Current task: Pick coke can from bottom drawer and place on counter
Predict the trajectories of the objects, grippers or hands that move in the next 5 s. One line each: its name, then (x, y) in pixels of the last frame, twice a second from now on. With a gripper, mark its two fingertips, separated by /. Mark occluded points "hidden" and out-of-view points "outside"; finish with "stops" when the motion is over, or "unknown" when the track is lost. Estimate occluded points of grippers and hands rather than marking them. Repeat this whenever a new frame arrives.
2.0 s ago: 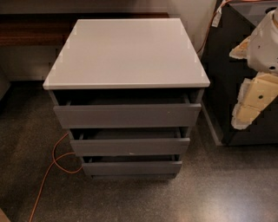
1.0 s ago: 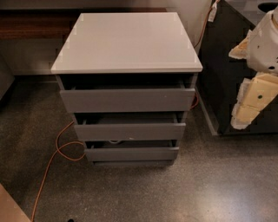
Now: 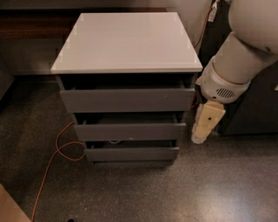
robot gripper: (197, 82)/(197, 141) (184, 96)/(180, 150) (176, 107)/(168, 158) (169, 115)/(159, 164) (164, 121)/(152, 166) (164, 122)/(152, 166) (163, 125)/(152, 166) (161, 130)/(153, 167) (160, 137)/(152, 172) (160, 139)/(151, 174) (162, 141)/(153, 175)

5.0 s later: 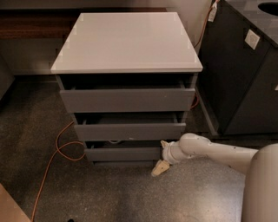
robot gripper: (162, 141)/(153, 175) (161, 141)/(154, 174) (161, 140)/(154, 173) (159, 142)/(154, 174) (159, 143)/(155, 174) (156, 148)/(151, 179) (154, 150)/(150, 180) (153, 148)/(150, 177) (151, 146)/(149, 175) (151, 143)/(148, 172) (151, 143)/(148, 168)

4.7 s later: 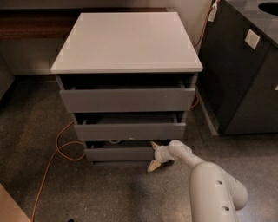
grey bottom drawer: (132, 151) (132, 151) (131, 152) (131, 155) (131, 156) stops
white bowl: (115, 136) (115, 136) (115, 138) (114, 142) (114, 143) (114, 144) (114, 145) stops
robot gripper: (152, 142)/(148, 171) (151, 144)/(148, 166) (150, 148)/(148, 163) (150, 152)/(149, 161) (149, 154)/(149, 161) (149, 156)/(148, 162) (149, 157)/(148, 163) (149, 157)/(148, 163) (148, 157)/(148, 163) (147, 158)/(147, 164) (146, 158)/(146, 165)

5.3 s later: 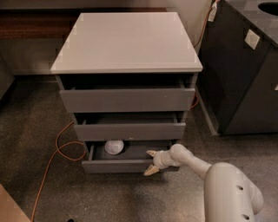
robot gripper: (147, 152)/(145, 174) (147, 149)/(144, 181) (146, 150)/(143, 178) (146, 155)/(144, 167) (146, 159)/(146, 161) (146, 158)/(146, 160) (147, 155)/(147, 157) (147, 153)/(147, 155) (148, 153)/(148, 155) (147, 155)/(147, 157) (147, 157)/(147, 159)

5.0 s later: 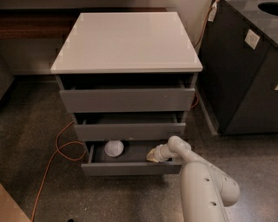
grey bottom drawer: (131, 159) (131, 161) (131, 163) (131, 165) (131, 167) (131, 169) (131, 171) (131, 173) (131, 179) (131, 184) (131, 185)
red coke can: hidden hidden hidden hidden hidden (153, 137) (153, 139) (154, 142) (154, 149) (155, 155) (155, 157)
white bowl: (114, 148) (114, 151) (113, 154) (113, 158) (113, 161) (113, 164) (113, 167) (112, 171) (112, 180) (111, 189) (111, 191)
robot gripper: (147, 157)/(147, 159) (146, 160)/(146, 162) (145, 164)/(145, 166) (143, 168)/(143, 170) (141, 171)/(141, 174) (140, 175)/(140, 177) (140, 178)/(140, 181) (140, 183)/(140, 186) (140, 193)/(140, 197) (140, 203)/(140, 207) (139, 206)/(139, 210)

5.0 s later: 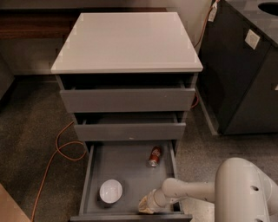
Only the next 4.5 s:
robot gripper: (139, 206)/(139, 210) (140, 206)/(140, 210) (143, 200)/(143, 207) (146, 191)/(147, 202) (151, 176)/(155, 205) (151, 169)/(159, 205) (152, 164)/(161, 200) (152, 159)/(162, 193) (151, 155)/(163, 187) (149, 151)/(163, 181)

